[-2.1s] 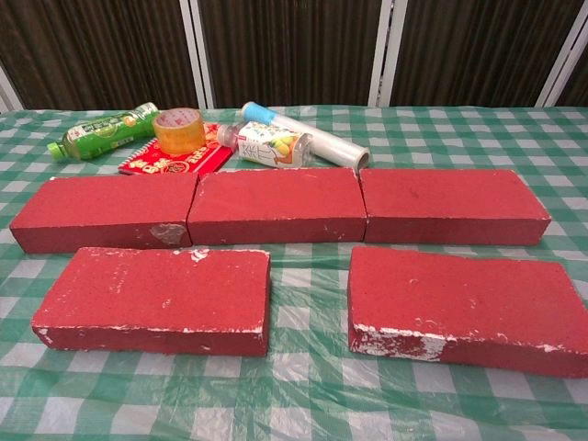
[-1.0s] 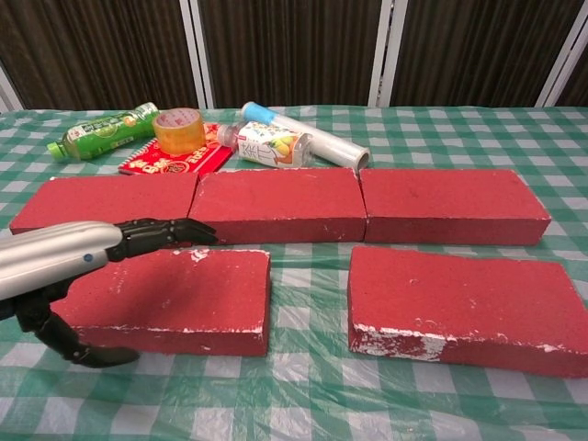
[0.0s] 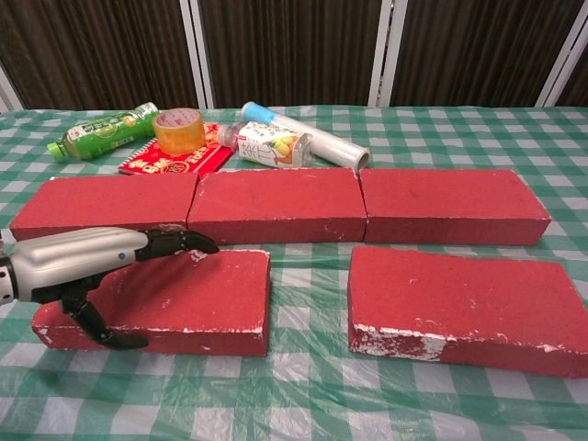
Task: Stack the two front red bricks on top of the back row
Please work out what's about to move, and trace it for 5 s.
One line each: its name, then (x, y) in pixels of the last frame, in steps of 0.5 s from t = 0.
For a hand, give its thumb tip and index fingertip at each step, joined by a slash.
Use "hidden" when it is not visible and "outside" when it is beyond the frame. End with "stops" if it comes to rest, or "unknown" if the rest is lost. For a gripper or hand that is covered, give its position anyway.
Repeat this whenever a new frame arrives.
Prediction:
red brick with small white chips: (157, 300) (155, 294) (147, 277) (155, 204) (172, 156) (184, 161) (191, 172) (189, 175) (188, 179) stops
left robot hand: (147, 342)/(218, 251) (142, 335)/(210, 244) (137, 319)/(205, 222) (151, 241)/(211, 150) (171, 184)/(219, 103) (184, 184)/(226, 109) (190, 196)/(235, 122) (189, 199)/(233, 127) (186, 203)/(231, 132) (184, 204)/(229, 134) (180, 201)/(228, 128)

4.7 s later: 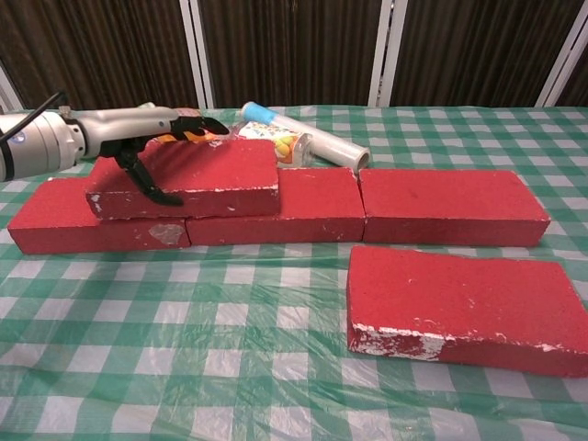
red brick with large white scuff: (469, 308) (469, 308) (469, 308) (469, 308) (469, 311) (469, 293) (449, 199) (422, 167) (395, 161) (382, 172) (378, 175)
left robot hand: (182, 202)/(228, 132) (179, 199)/(228, 126) (71, 220)/(113, 142) (0, 243)/(25, 160) (0, 249)/(18, 164) (0, 248)/(15, 163) (0, 243)/(5, 158) outside outside outside outside
right robot hand: outside outside (586, 314)/(550, 207) (546, 344)/(496, 229) (497, 358)/(447, 246) (489, 339)/(440, 234) (475, 237)/(424, 146) (445, 195)/(400, 121) (415, 181)/(375, 122) (402, 190)/(362, 133) (398, 193)/(356, 131)

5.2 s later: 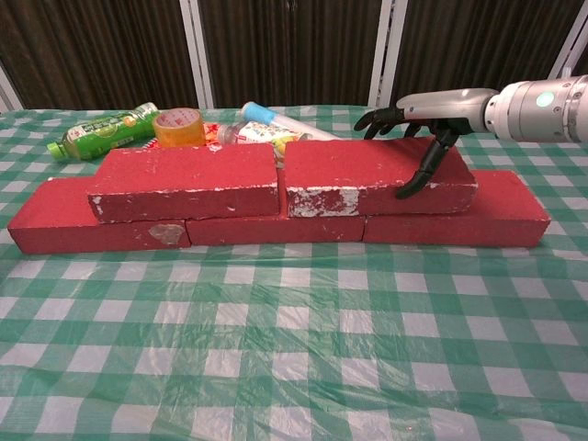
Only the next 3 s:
red brick with large white scuff: (378, 177) (381, 178) (382, 178) (382, 178) (382, 178) (376, 178) (365, 179)
right robot hand: (397, 195)/(355, 129) (400, 197)/(359, 130) (410, 187)/(370, 119) (444, 180)/(406, 106) (504, 202)/(460, 122) (504, 214)/(461, 134) (481, 220)/(440, 141)

